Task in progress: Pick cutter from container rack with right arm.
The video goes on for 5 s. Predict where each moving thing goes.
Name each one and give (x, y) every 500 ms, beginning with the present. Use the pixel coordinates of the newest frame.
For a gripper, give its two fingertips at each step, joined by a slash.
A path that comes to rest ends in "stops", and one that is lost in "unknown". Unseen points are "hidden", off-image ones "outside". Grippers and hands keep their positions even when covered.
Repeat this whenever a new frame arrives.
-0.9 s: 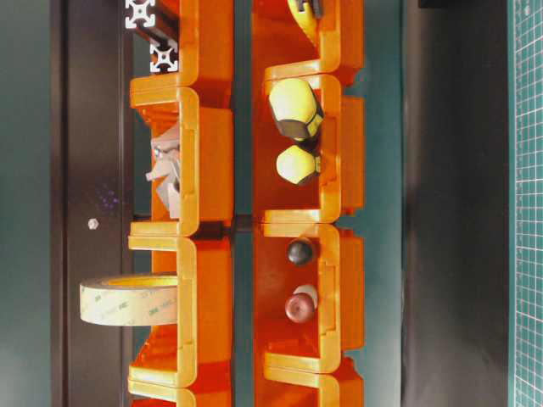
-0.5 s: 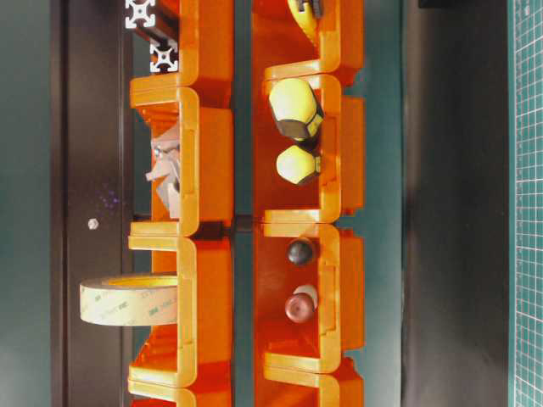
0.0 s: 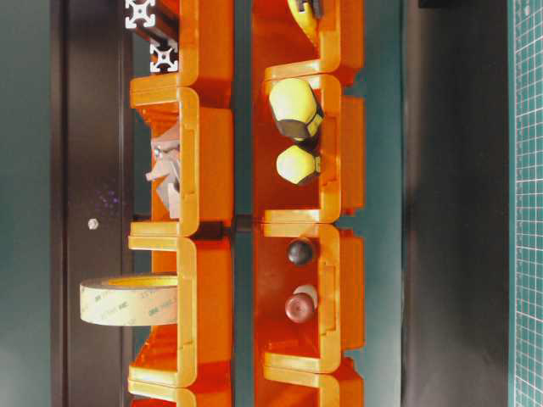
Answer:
yellow utility cutter: (306, 15) (306, 15) (306, 15) (306, 15) (306, 15) (306, 15) (306, 15) (304, 15) (271, 8) (225, 17) (177, 30)
black robot gripper: outside outside outside outside outside (275, 4)/(329, 0) (287, 6)/(336, 0) outside outside outside outside

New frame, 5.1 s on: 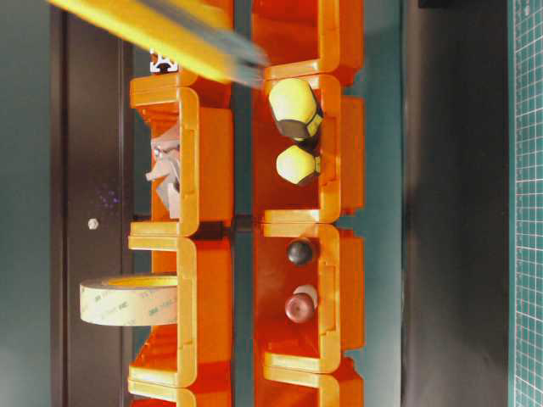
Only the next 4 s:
yellow utility cutter: (168, 32) (449, 120) (445, 264) (498, 228) (531, 162) hidden hidden hidden hidden
black robot gripper: outside (407, 150)/(501, 131) (406, 269)/(470, 253) (479, 243)/(539, 225) (540, 212)/(541, 187) (541, 192)/(541, 139) (541, 171)/(541, 91) (541, 136)/(541, 42) outside

